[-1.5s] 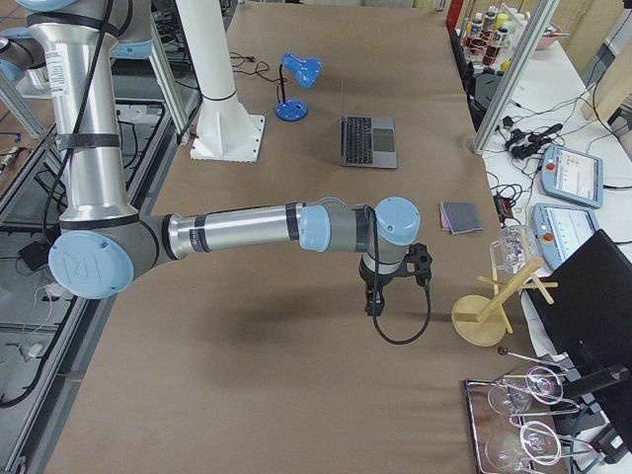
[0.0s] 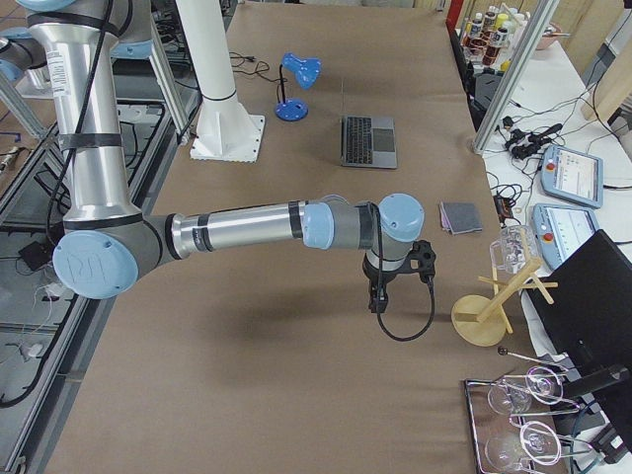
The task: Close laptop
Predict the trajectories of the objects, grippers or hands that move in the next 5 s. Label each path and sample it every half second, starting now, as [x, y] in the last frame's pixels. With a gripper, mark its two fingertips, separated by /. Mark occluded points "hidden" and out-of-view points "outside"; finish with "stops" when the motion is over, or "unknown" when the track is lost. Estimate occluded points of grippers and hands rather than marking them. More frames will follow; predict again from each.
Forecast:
robot's left gripper: outside outside outside [387, 1]/[392, 4] [375, 21]/[381, 23] [367, 37]/[369, 38] [355, 51]/[355, 51] [344, 63]/[344, 63] [335, 76]/[335, 76] [331, 80]/[331, 80] [329, 82]/[329, 82]
robot's right gripper: [370, 272]/[373, 306] [385, 256]/[391, 289] [406, 226]/[413, 256] [406, 185]/[407, 212] [385, 153]/[382, 173] [359, 136]/[359, 136] [336, 119]/[336, 119] [321, 112]/[321, 112] [319, 112]/[319, 112] [320, 113]/[320, 113] [327, 112]/[327, 112]

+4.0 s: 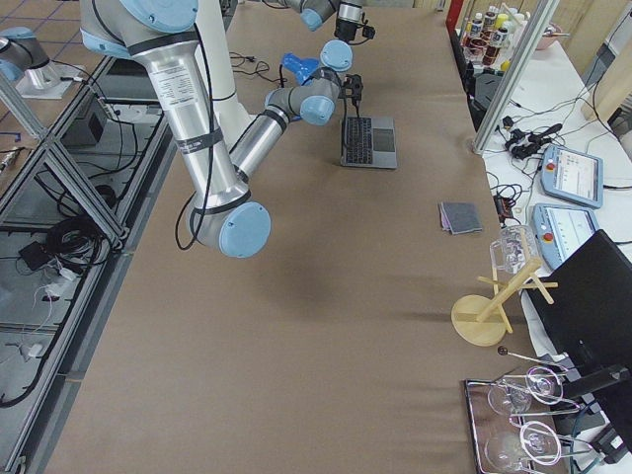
robot's left gripper: [334, 76]/[334, 76] [330, 80]/[330, 80] [329, 82]/[329, 82] [329, 83]/[329, 83] [334, 89]/[334, 89] [340, 94]/[340, 94] [345, 95]/[345, 95] [354, 99]/[354, 99] [369, 108]/[369, 108] [379, 114]/[379, 114] [386, 121]/[386, 121]
robot's right gripper: [320, 112]/[320, 112] [320, 113]/[320, 113] [328, 112]/[328, 112] [336, 115]/[336, 115] [337, 116]/[337, 116] [343, 116]/[343, 116] [355, 119]/[355, 119] [366, 121]/[366, 121] [378, 129]/[378, 129] [388, 142]/[388, 142] [388, 148]/[388, 148]

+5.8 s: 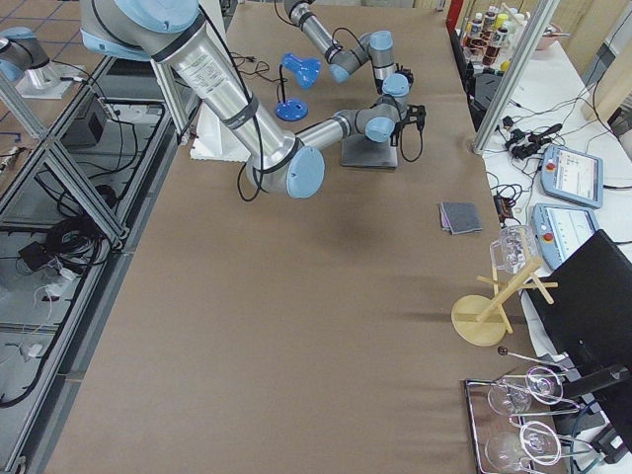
robot's left gripper: [389, 122]/[389, 122] [396, 105]/[396, 105] [395, 65]/[401, 68] [386, 16]/[392, 25] outside/[381, 5] outside outside outside stops
robot's right gripper: [393, 144]/[393, 144] [408, 132]/[407, 140] [420, 144]/[418, 167] [413, 191]/[416, 216] [391, 250]/[399, 280] [381, 278]/[391, 310] [378, 288]/[387, 319] [373, 292]/[381, 323] stops

